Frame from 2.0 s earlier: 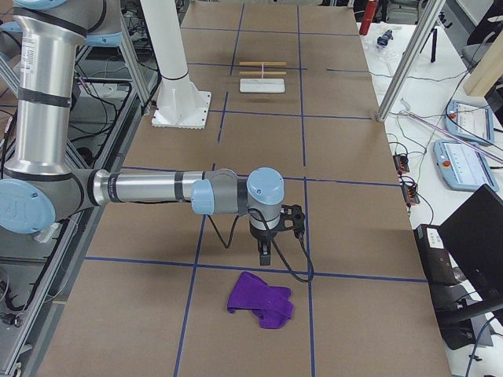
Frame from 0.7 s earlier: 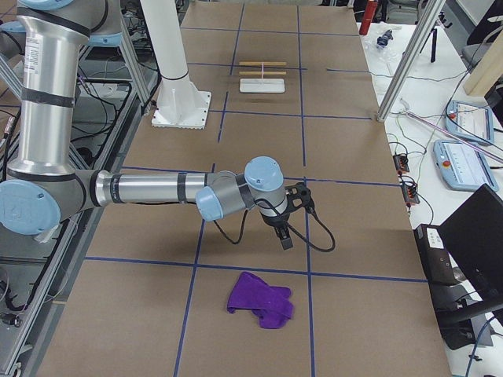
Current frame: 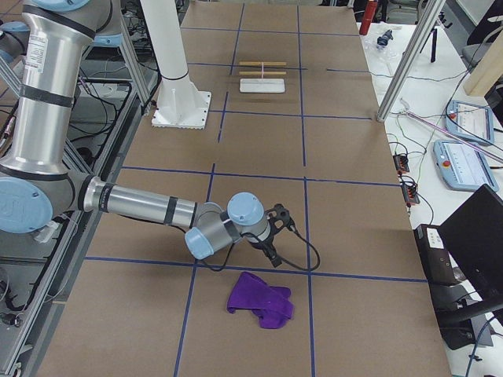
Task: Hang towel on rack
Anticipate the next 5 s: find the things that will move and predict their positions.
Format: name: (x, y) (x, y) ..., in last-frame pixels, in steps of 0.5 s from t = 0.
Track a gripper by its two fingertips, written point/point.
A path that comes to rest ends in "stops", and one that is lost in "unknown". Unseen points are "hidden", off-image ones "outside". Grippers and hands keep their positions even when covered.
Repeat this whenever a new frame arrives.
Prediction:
purple towel: (261, 299) (261, 299) (261, 299) (262, 299) (263, 299) (265, 300) (268, 297) (289, 234) (294, 182) (289, 136) (284, 104)
robot's left gripper: outside/(303, 1) outside/(303, 1) outside/(303, 0) outside/(303, 0) outside/(303, 0) outside/(303, 0) outside outside/(305, 1) (315, 13)/(311, 15) (310, 35)/(312, 37) (298, 54)/(303, 55)
robot's right gripper: (258, 248)/(271, 270) (232, 280)/(246, 299) (221, 293)/(233, 310) (227, 297)/(237, 311) (229, 299)/(238, 311) (235, 303)/(235, 303) (259, 273)/(259, 274) (297, 193)/(298, 193) (305, 129)/(305, 130) (292, 86)/(292, 87) (279, 61)/(280, 62)

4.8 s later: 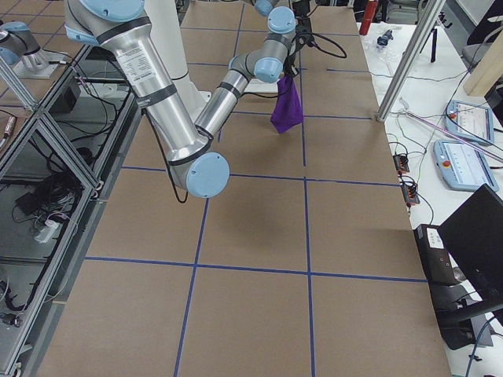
purple towel: (287, 107) (280, 100) (273, 94) (271, 92) (270, 92) (270, 92) (269, 85) (267, 77) (266, 69) (270, 67) (271, 67)
robot's left gripper: (302, 47)/(306, 49) (290, 63)/(296, 65) (281, 75)/(287, 77) (278, 78)/(284, 80) (279, 80)/(279, 81) (279, 80)/(279, 80) (277, 76)/(277, 76) (273, 61)/(273, 61) (272, 52)/(272, 52) (273, 51)/(273, 51) (277, 46)/(274, 51)
robot's right gripper: (284, 68)/(284, 69) (275, 59)/(275, 59) (270, 58)/(271, 58) (269, 58)/(269, 58) (268, 58)/(269, 58) (267, 57)/(267, 58) (259, 63)/(273, 72) (274, 98)/(288, 109) (285, 147)/(303, 157) (285, 163)/(304, 173) (281, 177)/(299, 190)

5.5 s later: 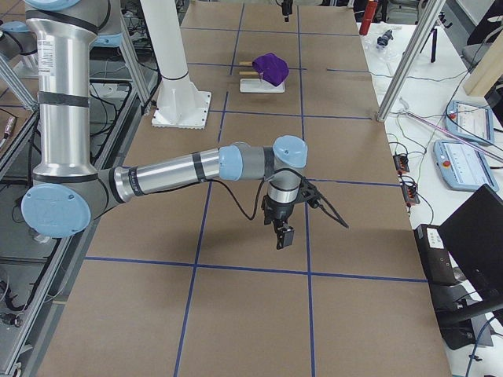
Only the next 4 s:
robot's left gripper: (289, 19)/(285, 25) outside/(282, 4) outside outside outside outside stops
robot's right gripper: (268, 223)/(280, 245) (259, 239)/(264, 267) stops

